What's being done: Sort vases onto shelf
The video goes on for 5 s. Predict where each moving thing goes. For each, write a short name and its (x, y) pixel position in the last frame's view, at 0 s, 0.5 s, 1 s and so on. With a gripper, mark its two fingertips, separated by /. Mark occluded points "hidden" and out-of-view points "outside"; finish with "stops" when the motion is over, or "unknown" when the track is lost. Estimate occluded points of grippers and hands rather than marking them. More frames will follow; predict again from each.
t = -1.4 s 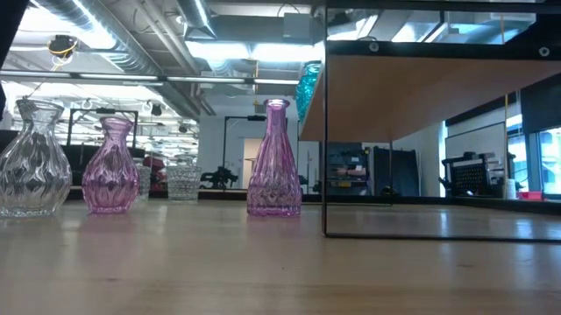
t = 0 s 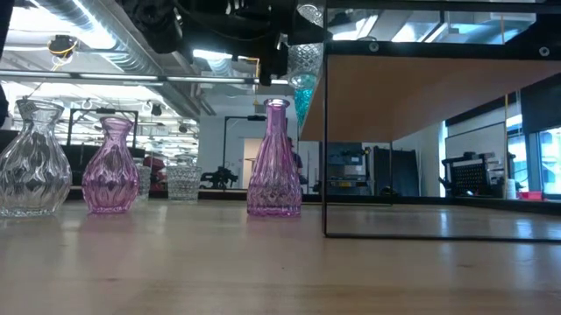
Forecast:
clear textured glass vase: (306, 47) (313, 49) (320, 51) (326, 52) (330, 54) (338, 54) (338, 54) (335, 63) (333, 68) stops
robot's left gripper: (322, 57)/(331, 37) (338, 74)/(347, 58) (347, 71)/(361, 49) (348, 49)/(363, 23) (334, 9)/outside (341, 7)/outside (349, 28)/(349, 28) (342, 57)/(342, 56) (340, 45)/(340, 44) (304, 86)/(304, 86) (308, 82)/(308, 82)

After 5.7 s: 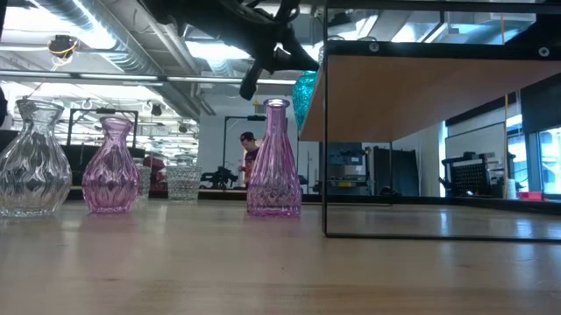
clear textured glass vase: (335, 69) (340, 69) (345, 70) (350, 70) stops
robot's left gripper: (319, 67)/(319, 67) (326, 79)/(326, 79) (320, 76)/(320, 76) (330, 68)/(330, 68) (330, 76)/(330, 76) (334, 69)/(334, 69) (337, 64)/(337, 64) (338, 62)/(338, 62) (342, 11)/(342, 11) outside outside

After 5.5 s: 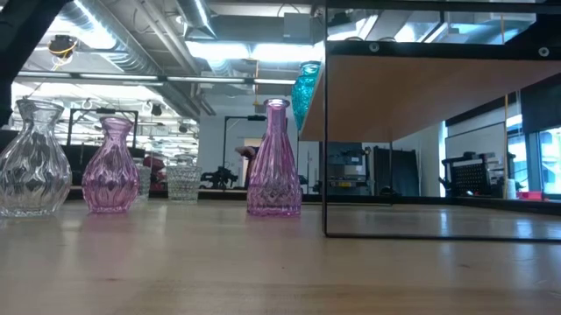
robot's left gripper: outside outside outside outside (291, 21)/(291, 21) (337, 48)/(337, 48) (334, 75)/(334, 75) (339, 74)/(339, 74) (343, 74)/(343, 74) (281, 75)/(281, 75) (292, 98)/(292, 98)

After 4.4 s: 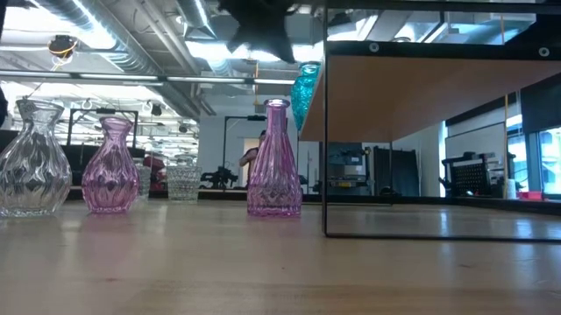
teal glass vase: (310, 95) (310, 95) (323, 94) (326, 94) hidden hidden hidden hidden hidden hidden hidden
robot's left gripper: (293, 63)/(293, 63) (283, 102)/(283, 102) (306, 104)/(306, 104) (312, 101)/(312, 101) (320, 89)/(320, 89) (318, 94)/(318, 94) (332, 98)/(332, 98) (328, 96)/(328, 96) (324, 97)/(324, 97) (263, 93)/(263, 93) (193, 115)/(193, 115)

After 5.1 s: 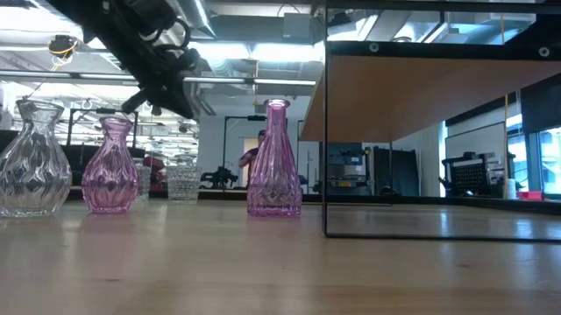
round pink glass vase: (111, 168) (111, 168) (111, 168) (110, 168) (141, 121) (204, 26) hidden hidden hidden hidden hidden
robot's left gripper: (194, 119)/(194, 118) (180, 140)/(194, 130) (128, 104)/(141, 82) (103, 126)/(117, 112) (111, 139)/(112, 138) outside outside outside outside outside outside

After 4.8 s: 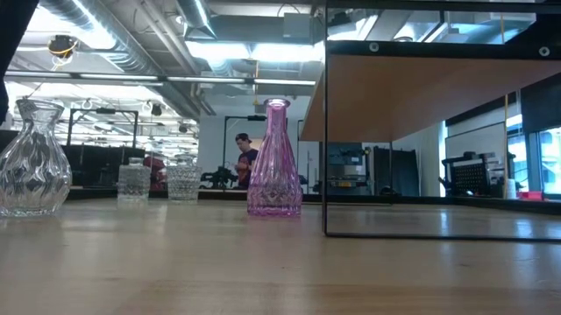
round pink glass vase: hidden hidden (422, 7) (447, 16) (474, 23) (494, 20) stops
robot's right gripper: outside outside outside (399, 10)/(409, 19) (431, 17)/(441, 26) (433, 8)/(452, 27) outside outside outside outside outside

